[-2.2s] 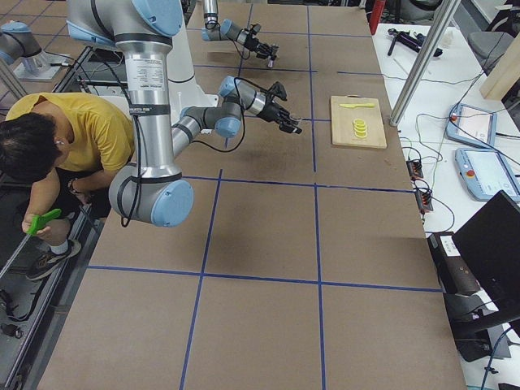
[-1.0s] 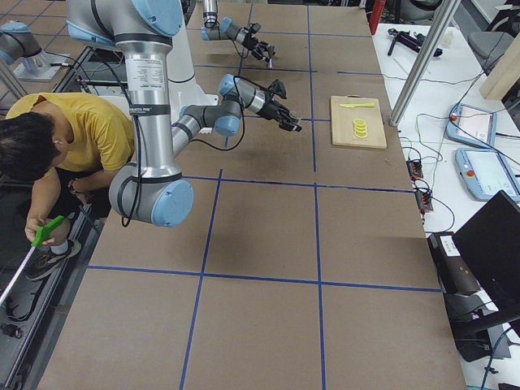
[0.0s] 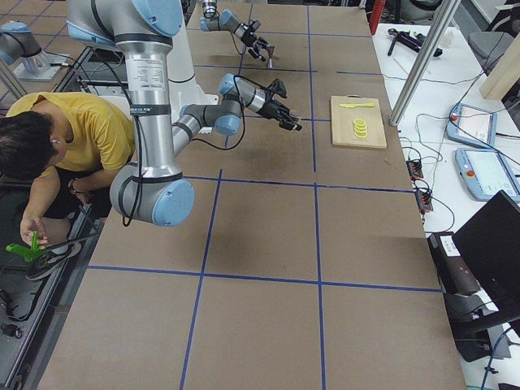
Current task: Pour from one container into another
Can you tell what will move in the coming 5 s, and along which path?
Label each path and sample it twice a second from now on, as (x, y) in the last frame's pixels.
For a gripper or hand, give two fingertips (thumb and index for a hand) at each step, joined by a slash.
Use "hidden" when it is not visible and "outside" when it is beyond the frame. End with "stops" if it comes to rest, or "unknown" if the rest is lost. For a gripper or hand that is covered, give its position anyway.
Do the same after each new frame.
small clear glass cup: (296, 117) (296, 117) (293, 118) (291, 118) (287, 120) (275, 129) (272, 145) (271, 164) (270, 182) (270, 186) (271, 187)
green-handled reacher tool: (42, 248) (24, 243) (23, 240) (25, 238) (27, 236) (39, 241) (42, 243) (41, 244) (41, 245) (27, 246) (26, 249)
hand on the left: (44, 241)/(31, 244) (43, 230)/(34, 239) (44, 229)/(34, 237) (45, 229)/(35, 236) (45, 230)/(35, 235) (45, 236)/(32, 240) (45, 238)/(31, 241) (44, 238)/(30, 241) (43, 237)/(29, 241) (43, 230)/(31, 239) (41, 227)/(32, 238)
robot's left gripper: (274, 63)/(267, 71) (269, 66)/(262, 74) (268, 62)/(260, 71) (274, 52)/(267, 60) (283, 39)/(277, 48) (289, 30)/(284, 37) (292, 28)/(288, 34) stops
robot's right gripper: (299, 122)/(301, 129) (299, 122)/(301, 129) (299, 122)/(301, 129) (298, 122)/(301, 129) (291, 124)/(292, 132) (279, 132)/(280, 139) (279, 149)/(279, 158) (279, 165)/(279, 174) (277, 182)/(277, 191) (277, 185)/(277, 194) (274, 178)/(275, 195)

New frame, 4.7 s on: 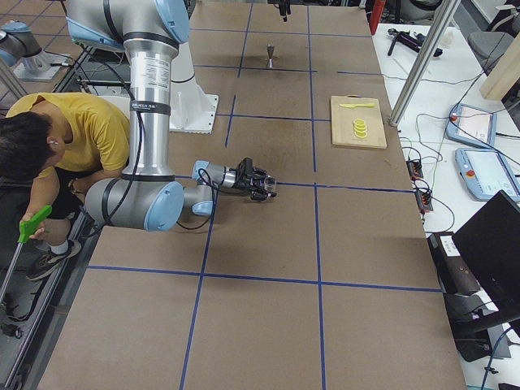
green-handled reacher tool: (20, 247) (30, 251) (38, 252) (41, 249) (44, 246) (43, 248) (40, 251) (27, 251) (8, 247) (12, 240) (16, 234)
robot's left gripper: (293, 27)/(289, 33) (293, 27)/(289, 33) (293, 27)/(289, 33) (293, 27)/(289, 33) (296, 21)/(291, 28) (299, 12)/(294, 19) outside/(302, 6) outside/(295, 6) (290, 1)/(288, 7) (290, 5)/(287, 12) (288, 4)/(284, 10)
robot's right gripper: (276, 182)/(276, 195) (274, 176)/(275, 193) (271, 174)/(273, 192) (267, 166)/(270, 185) (282, 174)/(286, 195) (297, 193)/(302, 216) (275, 216)/(281, 243) (264, 223)/(273, 249) (269, 215)/(276, 241) stops

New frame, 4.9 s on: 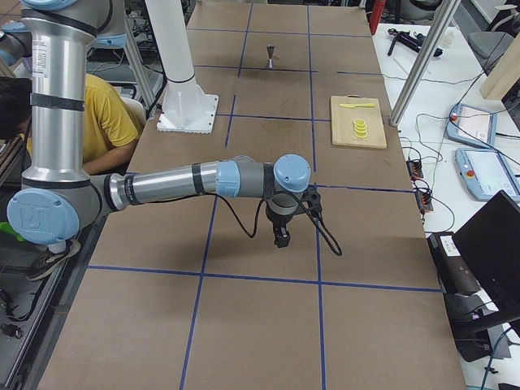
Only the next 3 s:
green-handled reacher tool: (16, 234) hidden hidden hidden (21, 301) (20, 244) (19, 206)
robot's right gripper: (270, 216)/(277, 243) (272, 215)/(279, 241) (276, 214)/(284, 240) (277, 217)/(286, 243) (279, 217)/(288, 242) (282, 212)/(291, 238) (283, 210)/(292, 236)

